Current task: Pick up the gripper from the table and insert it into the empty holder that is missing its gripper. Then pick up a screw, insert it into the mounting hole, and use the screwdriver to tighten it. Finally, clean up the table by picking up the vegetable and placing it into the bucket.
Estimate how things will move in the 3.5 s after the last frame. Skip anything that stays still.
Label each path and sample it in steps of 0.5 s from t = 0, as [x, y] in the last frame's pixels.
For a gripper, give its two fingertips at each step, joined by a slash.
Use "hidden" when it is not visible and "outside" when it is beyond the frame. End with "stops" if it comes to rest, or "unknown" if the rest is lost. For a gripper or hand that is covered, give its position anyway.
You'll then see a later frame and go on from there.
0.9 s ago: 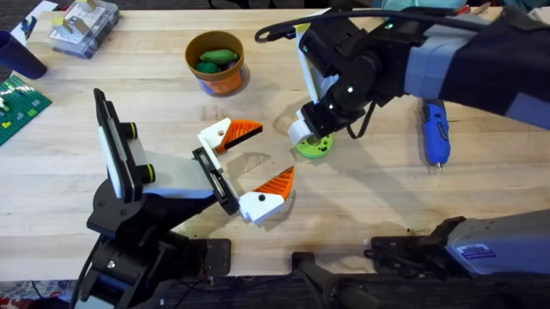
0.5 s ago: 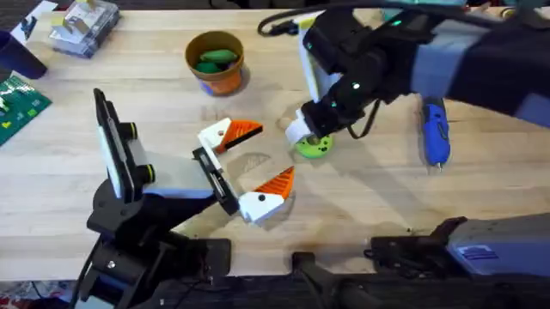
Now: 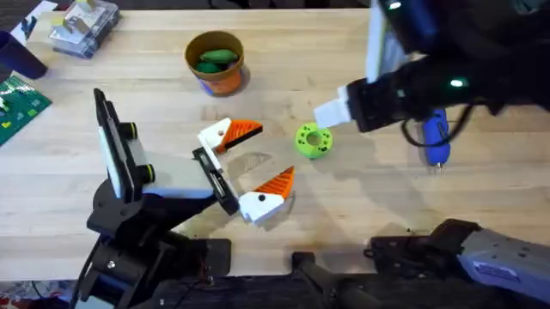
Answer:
robot's right gripper: [324, 119]/[354, 111] [314, 137]/[340, 131] [309, 146]/[328, 141] [313, 152]/[328, 147] [313, 155]/[328, 151] [309, 151]/[324, 146] [310, 150]/[326, 145] [318, 146]/[320, 146]

